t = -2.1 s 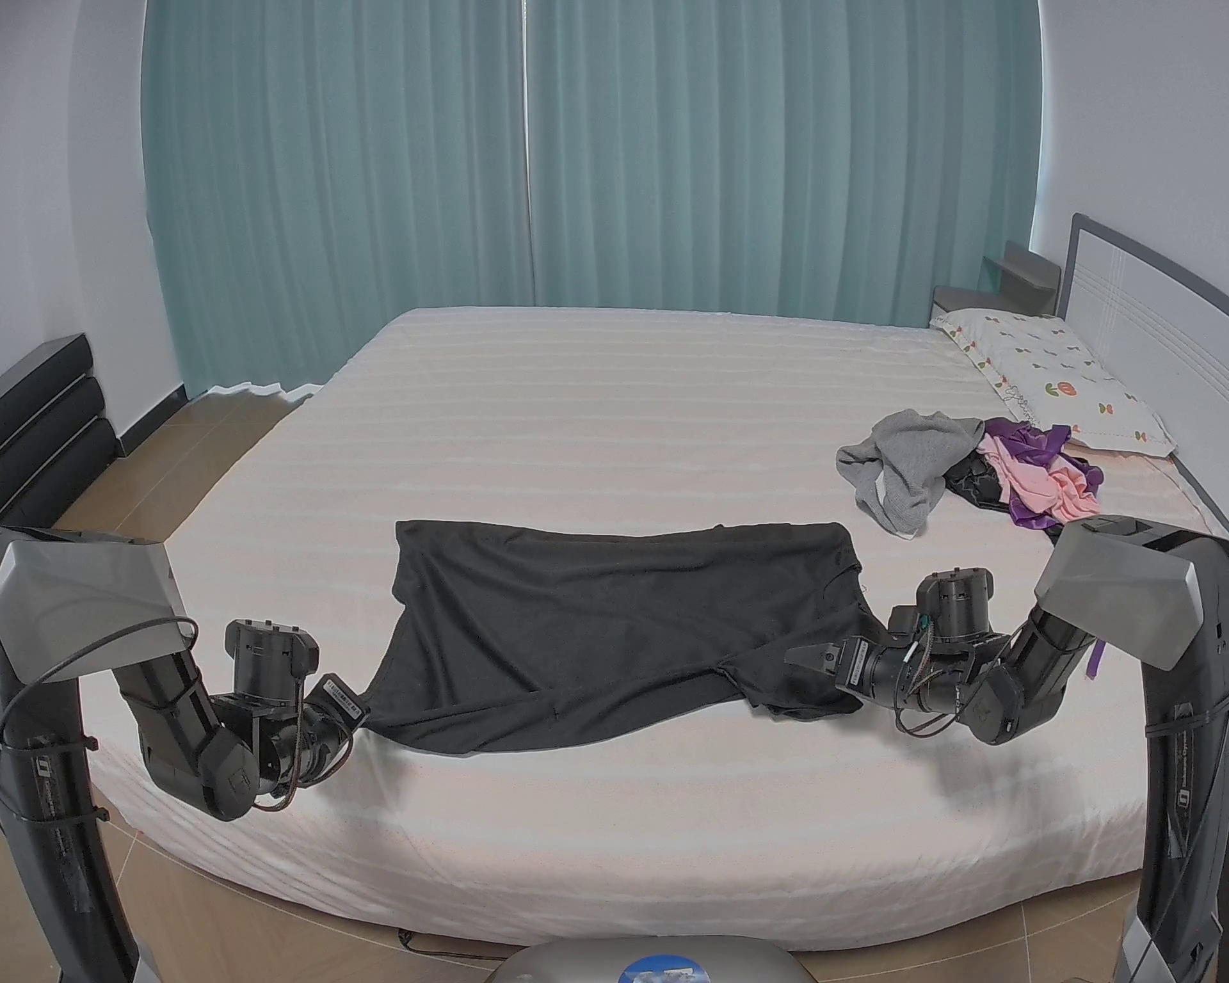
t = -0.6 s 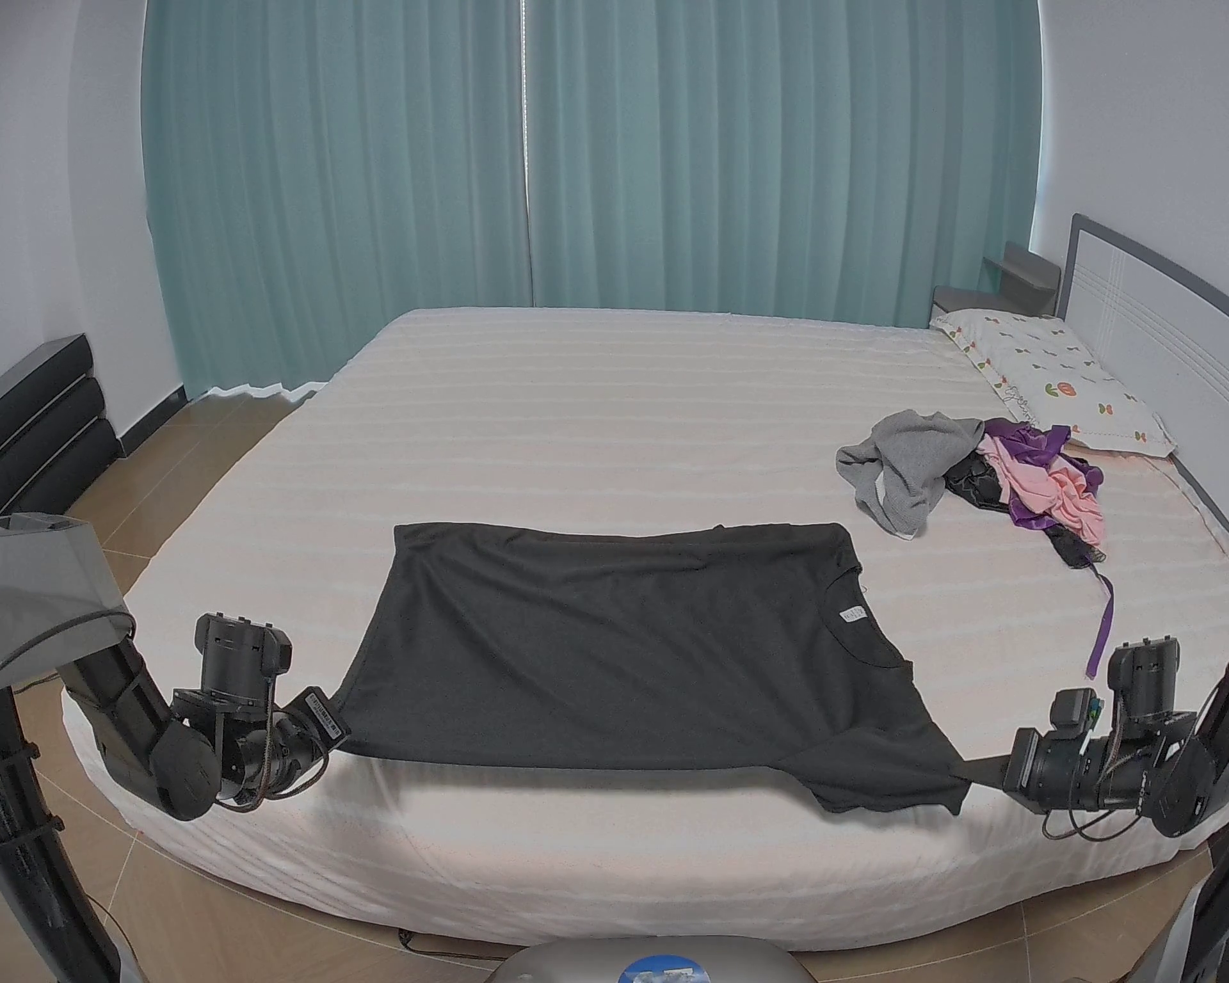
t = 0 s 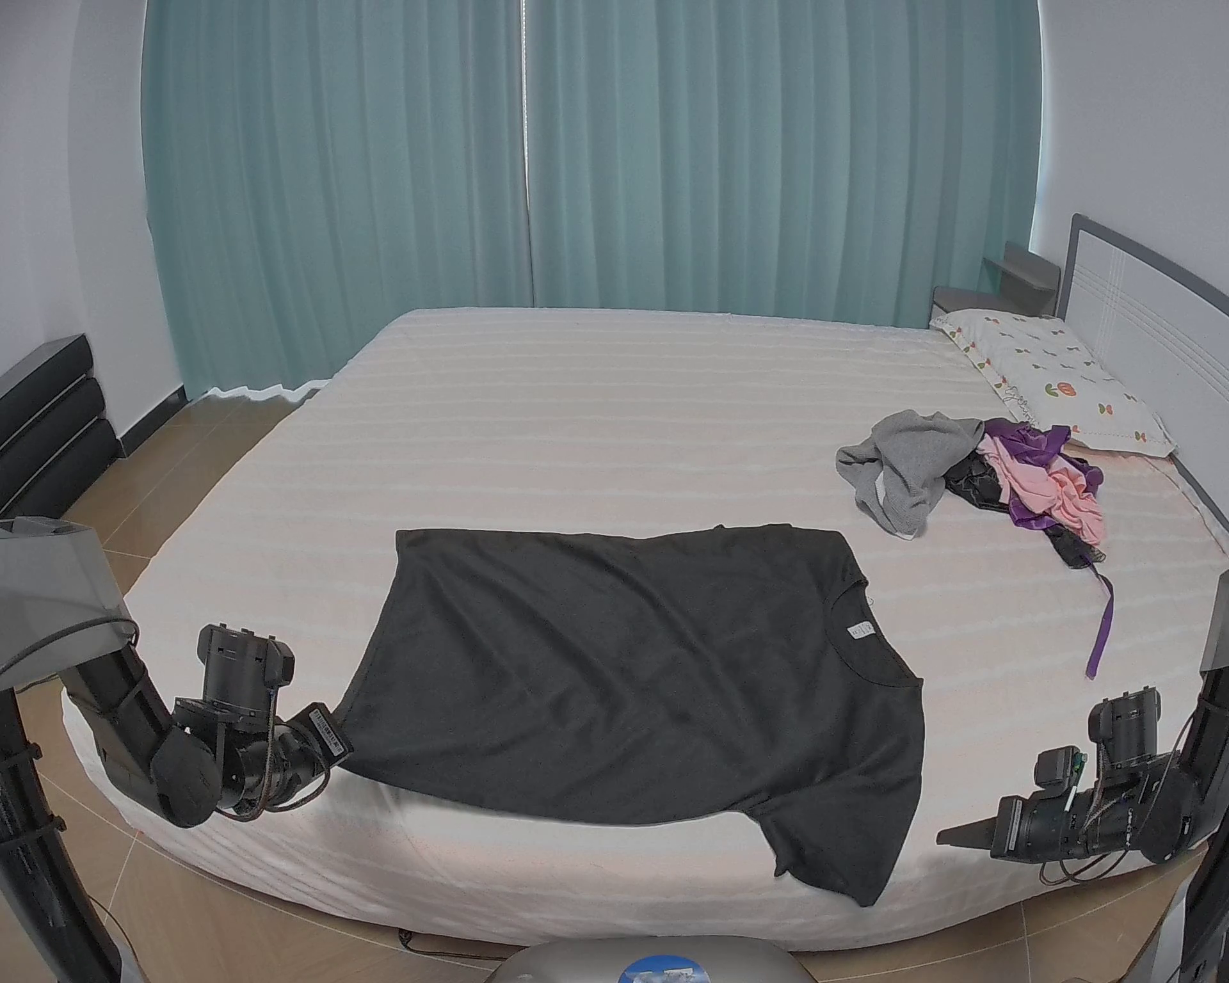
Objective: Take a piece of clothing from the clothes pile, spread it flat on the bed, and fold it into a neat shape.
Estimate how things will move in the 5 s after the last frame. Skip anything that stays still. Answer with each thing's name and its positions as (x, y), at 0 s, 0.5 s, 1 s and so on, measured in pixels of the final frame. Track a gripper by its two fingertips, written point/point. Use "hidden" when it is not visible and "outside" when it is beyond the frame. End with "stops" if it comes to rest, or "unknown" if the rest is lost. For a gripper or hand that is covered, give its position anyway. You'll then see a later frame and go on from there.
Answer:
black T-shirt: (645, 683) (643, 685) (643, 685) (647, 685) (654, 702) (649, 707) (651, 707) (662, 708) (666, 725) (669, 746) (670, 755)
robot's left gripper: (329, 752)/(333, 749) (334, 766)/(338, 763) (335, 768)/(339, 765) (332, 776)/(337, 773) (326, 809)/(331, 808) (312, 823)/(372, 799) (308, 791)/(377, 750) (310, 781)/(375, 732) (313, 775)/(375, 723) (318, 749)/(378, 692) (362, 654)/(413, 592)
robot's right gripper: (942, 839)/(953, 842) (904, 797)/(953, 813) (879, 773)/(922, 788) (922, 788)/(926, 789) (951, 803)/(954, 804) (916, 795)/(961, 811) (911, 763)/(954, 791) (912, 764)/(953, 795) (920, 743)/(959, 776) (929, 728)/(967, 762) (931, 726)/(968, 760)

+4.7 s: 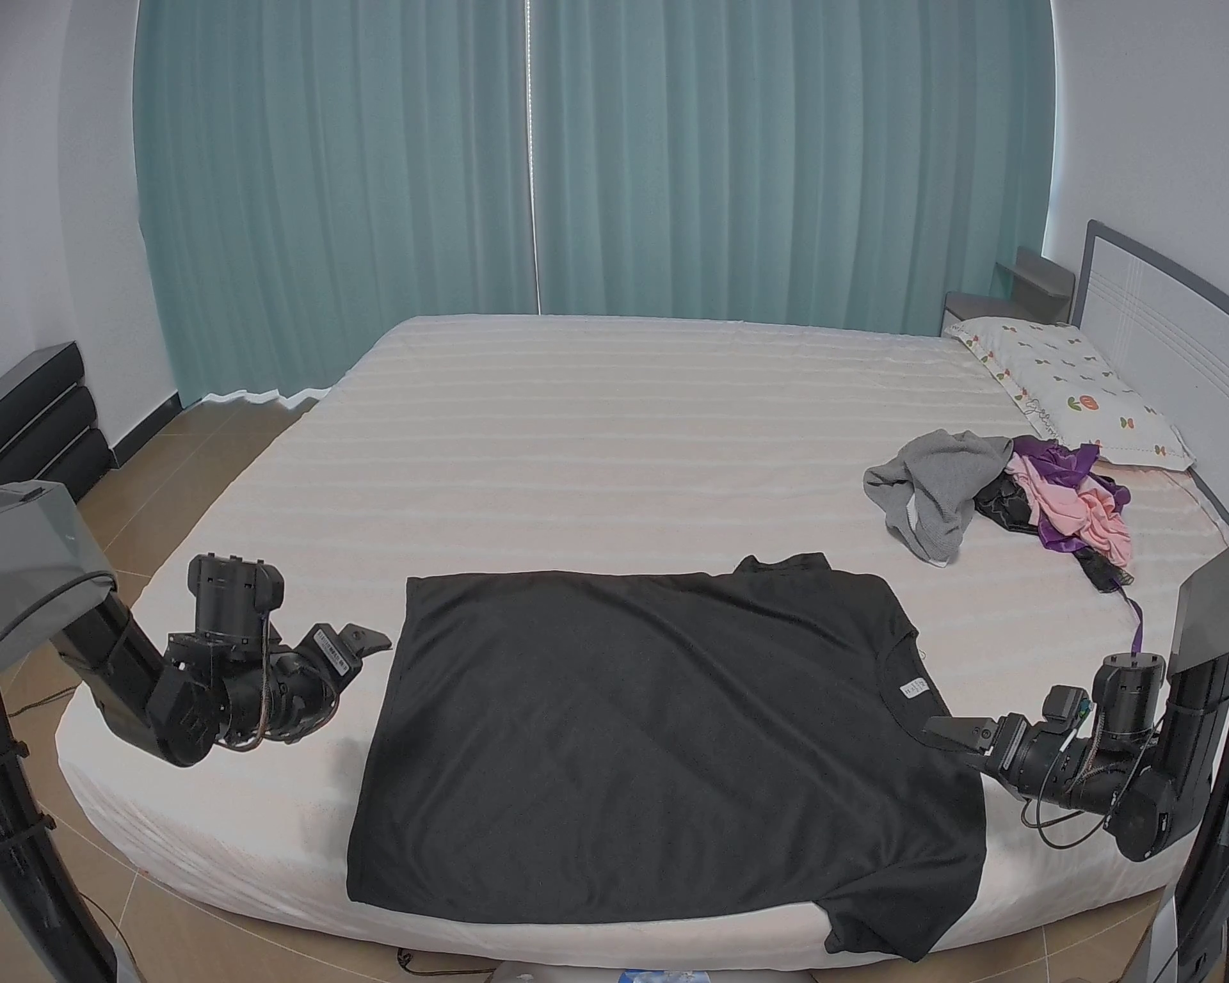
robot's left gripper: (331, 707)/(387, 646) (374, 617)/(422, 555) (402, 606)/(445, 551) (403, 606)/(447, 555) (423, 584)/(426, 580) (414, 580)/(417, 577) (412, 584)/(414, 580) (410, 586)/(413, 582) (408, 588)/(411, 584) stops
robot's right gripper: (930, 727)/(968, 761) (931, 726)/(968, 760) (928, 731)/(966, 765) (926, 734)/(964, 768) (920, 719)/(959, 752) (894, 636)/(937, 674) (870, 568)/(916, 607) (858, 570)/(895, 599) (886, 606)/(889, 608) (897, 641)/(900, 643) (879, 638)/(922, 659)

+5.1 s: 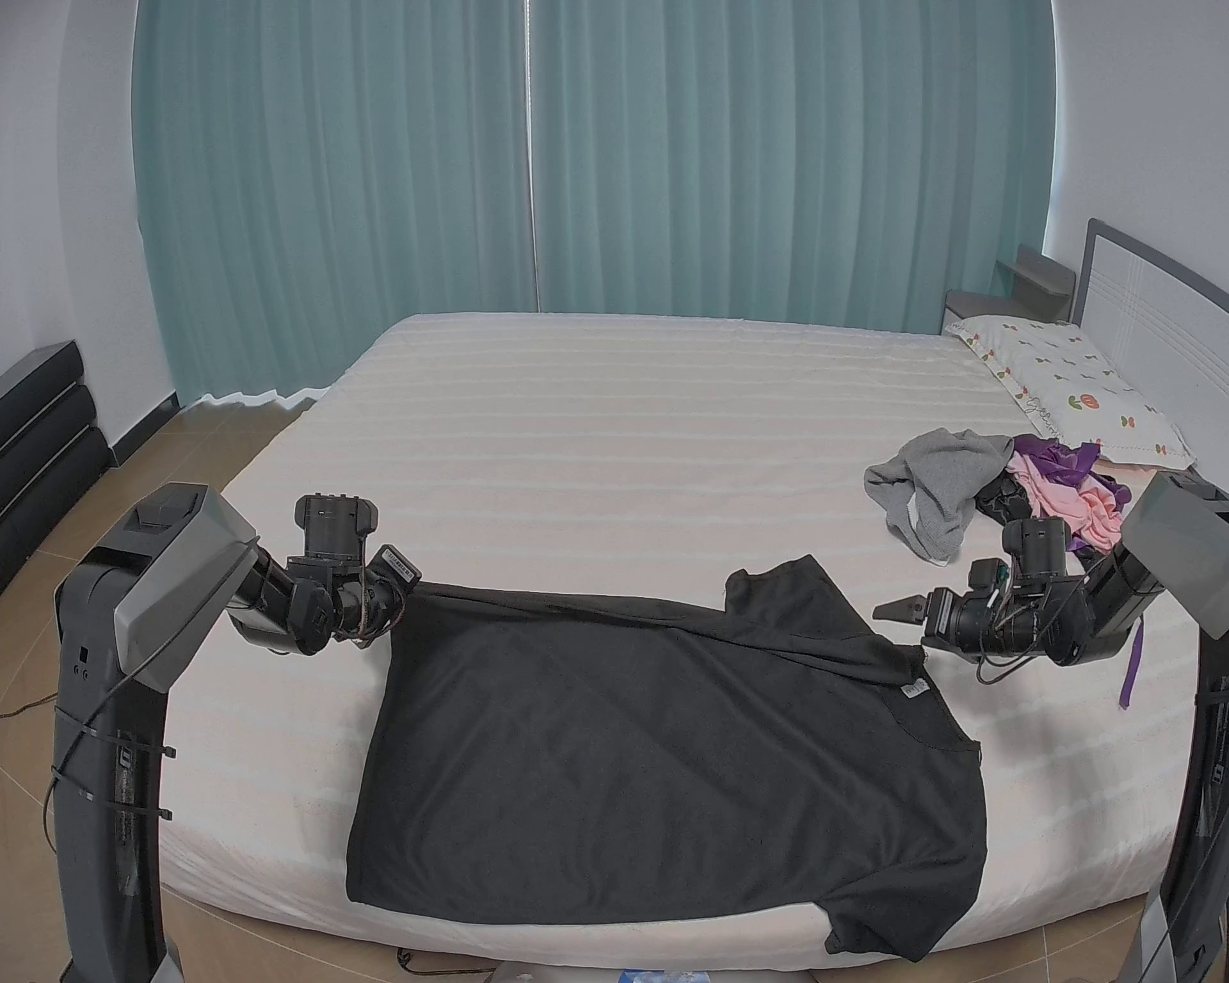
black T-shirt: (670, 762) (670, 762) (670, 759) (671, 755) (673, 748) (675, 741) (676, 737) (676, 737) (676, 737) (675, 718) (662, 703)
robot's left gripper: (402, 594)/(405, 591) (402, 594)/(405, 591) (402, 595)/(405, 591) (404, 567)/(407, 564) (411, 521)/(413, 517) (421, 540)/(424, 537) (405, 578)/(441, 529) (383, 578)/(424, 520) (357, 685)/(403, 622) (336, 753)/(383, 688) (354, 779)/(407, 717)
robot's right gripper: (876, 618)/(923, 644) (841, 615)/(891, 643) (856, 627)/(859, 629) (875, 550)/(878, 553) (888, 493)/(890, 496) (880, 514)/(885, 519) (863, 525)/(907, 564) (890, 565)/(932, 609) (920, 626)/(962, 674) (945, 695)/(986, 740) (936, 728)/(979, 769)

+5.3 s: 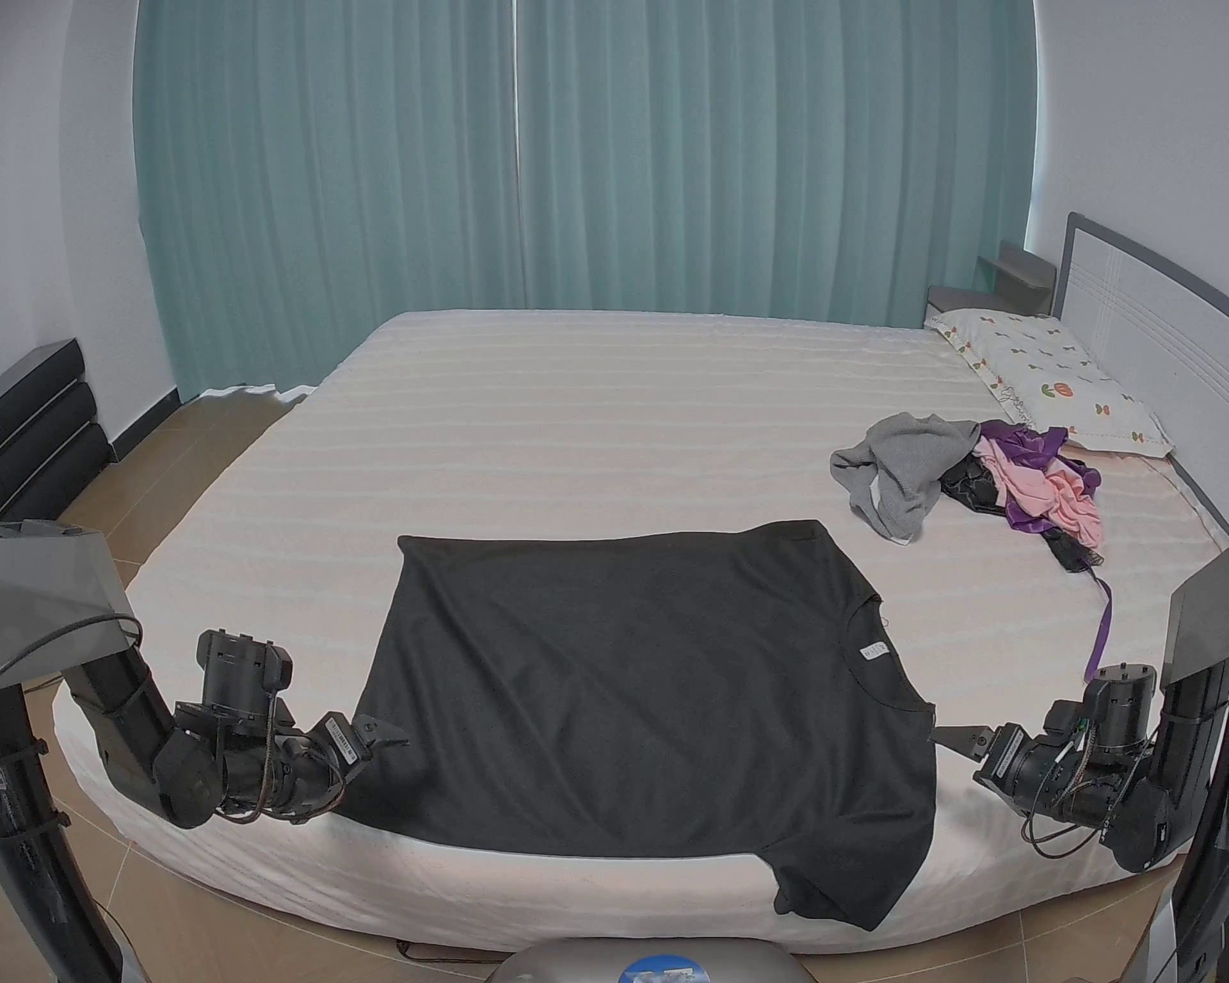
robot's left gripper: (344, 794)/(401, 739) (299, 805)/(362, 760) (307, 812)/(359, 775) (311, 817)/(315, 815) stops
robot's right gripper: (934, 737)/(976, 777) (924, 752)/(968, 790) (924, 753)/(968, 792) (924, 755)/(968, 793) (909, 777)/(957, 810) (894, 793)/(928, 814) (911, 753)/(914, 755) (882, 722)/(918, 746) (884, 774)/(932, 794) (853, 825)/(904, 837) (860, 830)/(875, 833)

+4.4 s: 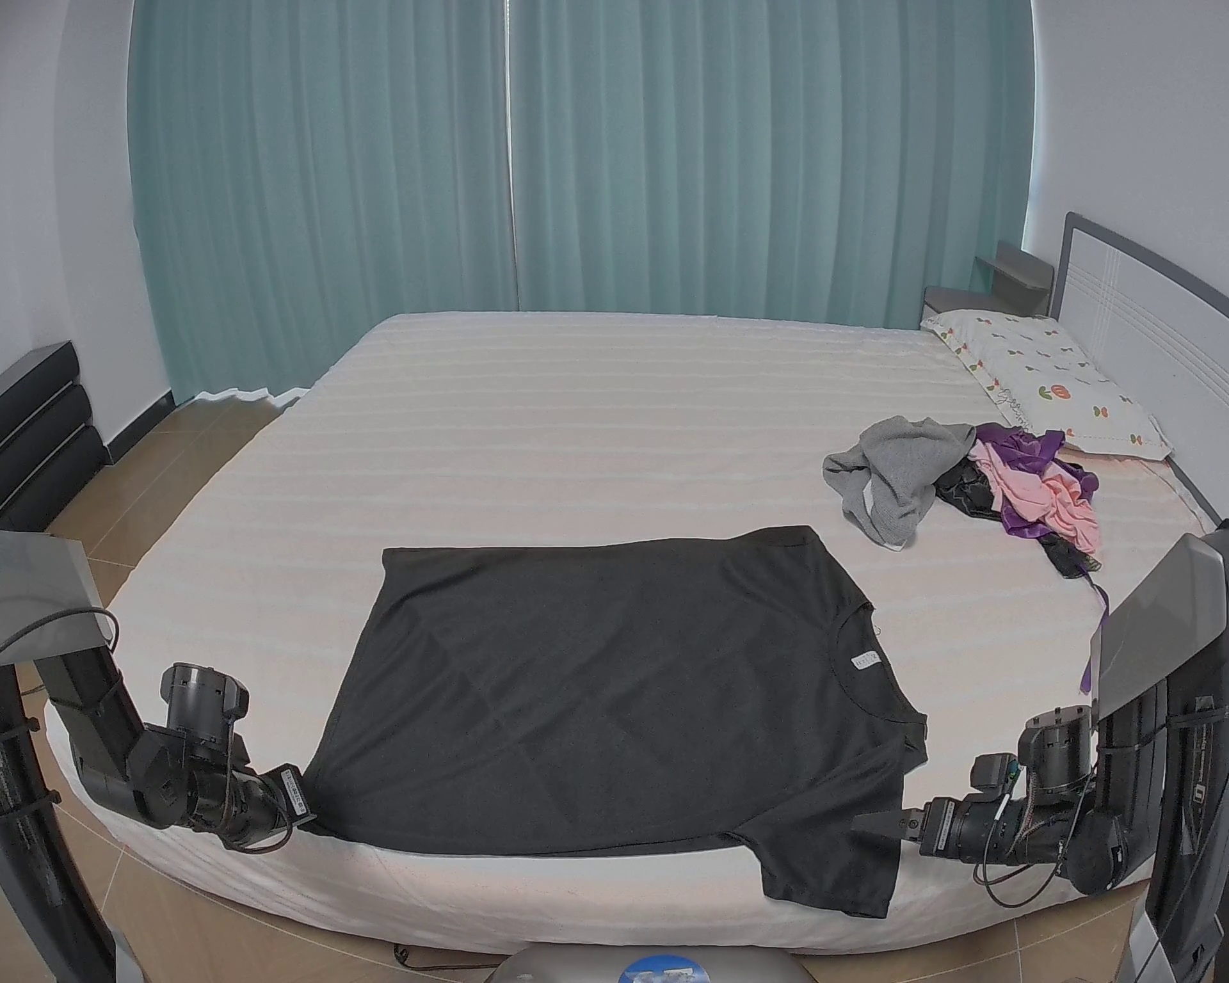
black T-shirt: (626, 705) (627, 706) (629, 708) (632, 712) (635, 720) (637, 735) (638, 757) (639, 781) (641, 766) (642, 742) (643, 728)
robot's left gripper: (303, 818)/(306, 816) (303, 817)/(307, 816) (302, 818)/(306, 816) (300, 817)/(304, 815) (294, 825)/(298, 824) (281, 842)/(286, 842) (272, 863)/(276, 863) (261, 896)/(266, 897) (254, 869)/(258, 870) (268, 763)/(272, 762) (284, 733)/(289, 731)
robot's right gripper: (858, 824)/(909, 837) (847, 825)/(884, 833) (898, 830)/(901, 831) (910, 850)/(914, 851) (928, 874)/(931, 874) (944, 884)/(947, 885) (957, 903)/(960, 903) (969, 919)/(973, 919) (975, 902)/(978, 902) (962, 787)/(965, 787) (943, 756)/(946, 756)

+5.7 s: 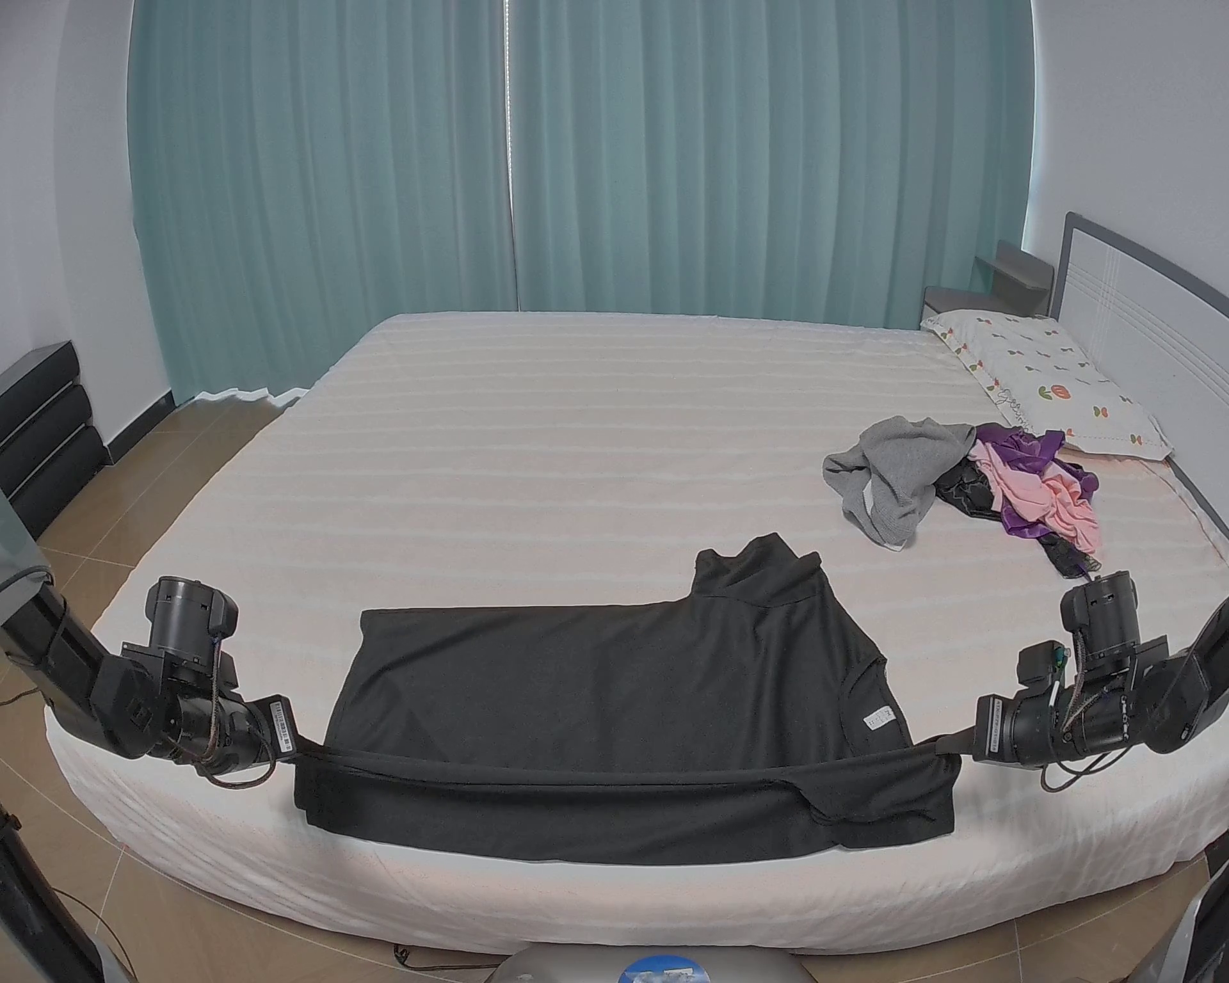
black T-shirt: (641, 728) (640, 728) (639, 728) (639, 728) (638, 722) (635, 707) (631, 691) stops
robot's left gripper: (281, 748)/(285, 747) (305, 733)/(309, 732) (298, 743)/(367, 710) (293, 746)/(354, 700) (295, 769)/(349, 713) (300, 777)/(352, 719) stops
robot's right gripper: (942, 749)/(945, 750) (916, 729)/(919, 730) (868, 720)/(926, 740) (862, 728)/(919, 761) (861, 726)/(904, 766) (834, 725)/(879, 768) (827, 733)/(873, 777) (826, 718)/(871, 765) (852, 736)/(854, 739) (864, 732)/(867, 735) (876, 742)/(879, 745)

